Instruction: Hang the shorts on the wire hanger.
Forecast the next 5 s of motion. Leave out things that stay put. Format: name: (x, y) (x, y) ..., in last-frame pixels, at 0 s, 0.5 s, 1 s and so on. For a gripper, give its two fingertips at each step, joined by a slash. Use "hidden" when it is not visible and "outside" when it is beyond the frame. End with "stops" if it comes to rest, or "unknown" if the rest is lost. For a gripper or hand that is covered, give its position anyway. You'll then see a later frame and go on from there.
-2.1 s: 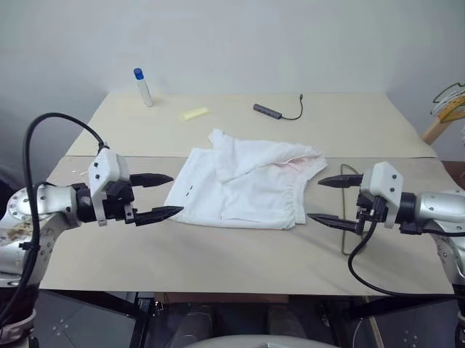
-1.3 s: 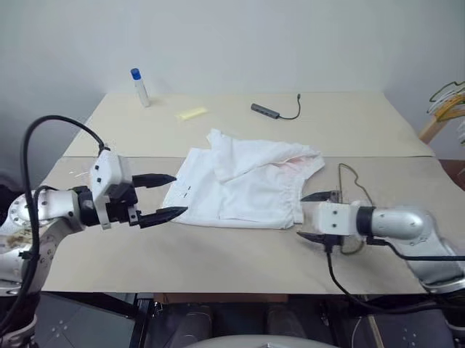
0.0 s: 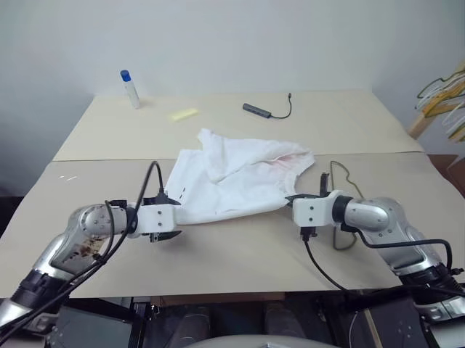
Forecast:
white shorts: (235, 179) (235, 178) (238, 165) (246, 55) (239, 80) (216, 170) (217, 191) (219, 213) (223, 216) (224, 216) (227, 215)
olive green wire hanger: (350, 204) (341, 200) (331, 195) (328, 192) (319, 188) (310, 186) (316, 190) (321, 193) (329, 195) (330, 195) (335, 199)
left gripper: (181, 204)/(182, 231) (177, 207)/(178, 212) (168, 171)/(171, 177) (166, 4)/(168, 7) outside (161, 180)/(157, 191) (166, 216)/(157, 240) (171, 252)/(156, 290) (176, 169)/(180, 202) (200, 185)/(202, 216) (200, 186)/(204, 217)
right gripper: (285, 197)/(286, 204) (288, 197)/(289, 204) (304, 165)/(304, 169) (319, 0)/(320, 0) (318, 66)/(320, 68) (281, 175)/(282, 184) (291, 198)/(292, 218) (300, 222)/(302, 251) (345, 200)/(327, 225) (335, 213)/(320, 222) (338, 217)/(333, 225)

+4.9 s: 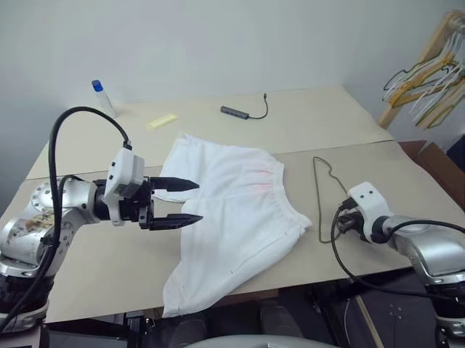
white shorts: (227, 215) (226, 215) (228, 215) (219, 218) (205, 224) (203, 226) (204, 226) (209, 222) (221, 217) stops
olive green wire hanger: (336, 199) (333, 199) (336, 198) (329, 161) (281, 133) (268, 136) (258, 140) (251, 157) (254, 162) (257, 162) (302, 170)
left gripper: (200, 186)/(203, 217) (201, 186)/(204, 216) (203, 180)/(208, 210) (213, 142)/(223, 170) (225, 136)/(235, 162) (235, 165)/(238, 180) (223, 172)/(223, 175) (211, 179)/(211, 182) (213, 181)/(214, 184) (216, 178)/(217, 185) (209, 158)/(213, 184)
right gripper: (338, 220)/(336, 224) (339, 208)/(323, 230) (336, 221)/(334, 225) (350, 185)/(347, 189) (329, 128)/(326, 132) (314, 127)/(311, 133) (318, 127)/(311, 144) (319, 130)/(305, 164) (292, 163)/(288, 180) (287, 179)/(286, 185) (317, 200)/(317, 203)

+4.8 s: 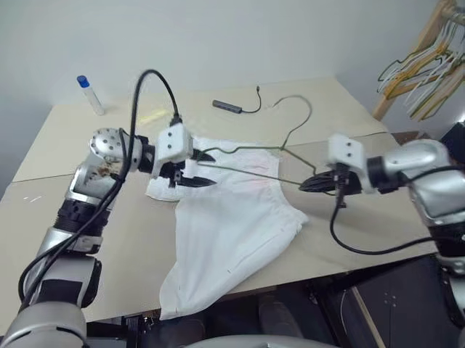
white shorts: (222, 216) (220, 216) (224, 215) (229, 214) (232, 213) (231, 215) (231, 215) (230, 215) (229, 214) (234, 206) (223, 207)
olive green wire hanger: (272, 159) (347, 185) (325, 193) (337, 194) (340, 192) (332, 189) (328, 190) (312, 186) (300, 178) (288, 152) (261, 144)
left gripper: (216, 161)/(217, 183) (198, 153)/(208, 185) (199, 161)/(206, 194) (196, 165)/(204, 198) (191, 167)/(200, 201) (190, 167)/(199, 201) (189, 168)/(198, 202) (188, 166)/(198, 200) (188, 166)/(199, 200) (191, 152)/(200, 187) (196, 132)/(196, 169)
right gripper: (299, 186)/(299, 189) (344, 220)/(344, 223) (321, 228)/(320, 231) (332, 228)/(332, 230) (336, 227)/(336, 229) (333, 225)/(333, 228) (336, 230)/(336, 232) (322, 224)/(322, 226) (308, 210)/(308, 212) (306, 185)/(306, 187) (291, 172)/(291, 176)

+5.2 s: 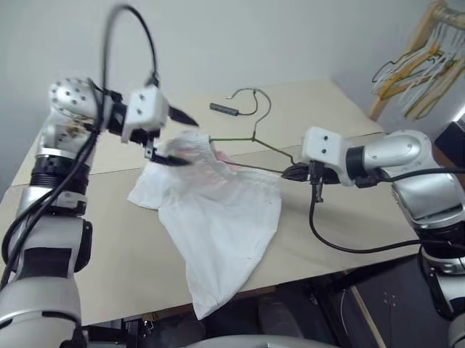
white shorts: (214, 211) (208, 215) (207, 216) (206, 216) (207, 216) (210, 215) (224, 218) (229, 220) (230, 220) (232, 220) (236, 212)
olive green wire hanger: (247, 149) (243, 150) (234, 148) (226, 141) (227, 139) (222, 144) (213, 158) (211, 167) (211, 165) (214, 175) (224, 168)
left gripper: (199, 125)/(193, 163) (203, 164)/(204, 167) (197, 166)/(197, 169) (191, 168)/(191, 171) (193, 169)/(193, 172) (189, 174)/(189, 176) (181, 185)/(181, 187) (179, 191)/(179, 193) (179, 190)/(179, 192) (176, 187)/(176, 189) (187, 183)/(187, 185)
right gripper: (281, 173)/(281, 177) (280, 175)/(280, 179) (307, 169)/(296, 179) (316, 173)/(300, 185) (252, 197)/(252, 199) (264, 184)/(264, 186) (286, 178)/(286, 181) (289, 179)/(289, 182) (289, 178)/(289, 181) (288, 178)/(288, 181) (279, 166)/(267, 181)

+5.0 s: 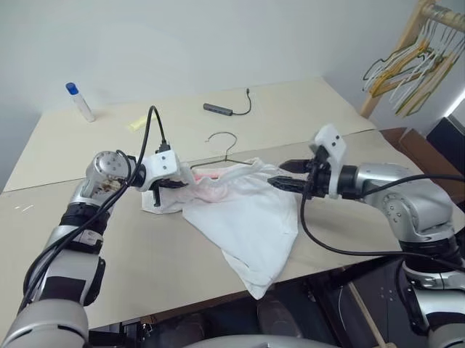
white shorts: (236, 212) (240, 210) (247, 211) (251, 214) (264, 216) (339, 179) (395, 164) (418, 173) (436, 182) (443, 193) (443, 196)
olive green wire hanger: (224, 168) (233, 160) (248, 156) (263, 153) (307, 163) (414, 124) (461, 98) hidden hidden hidden hidden
left gripper: (187, 183)/(187, 185) (194, 174)/(194, 177) (196, 156)/(199, 170) (196, 135)/(202, 163) (190, 68)/(208, 100) (230, 69)/(250, 94) (236, 64)/(260, 90) (236, 63)/(260, 92) (236, 65)/(260, 95) (233, 67)/(257, 98) (223, 78)/(248, 111)
right gripper: (279, 166)/(267, 181) (274, 145)/(262, 173) (279, 165)/(272, 184) (286, 185)/(283, 194) (309, 209)/(307, 212) (389, 177)/(388, 180) (432, 158)/(432, 162) outside outside outside outside

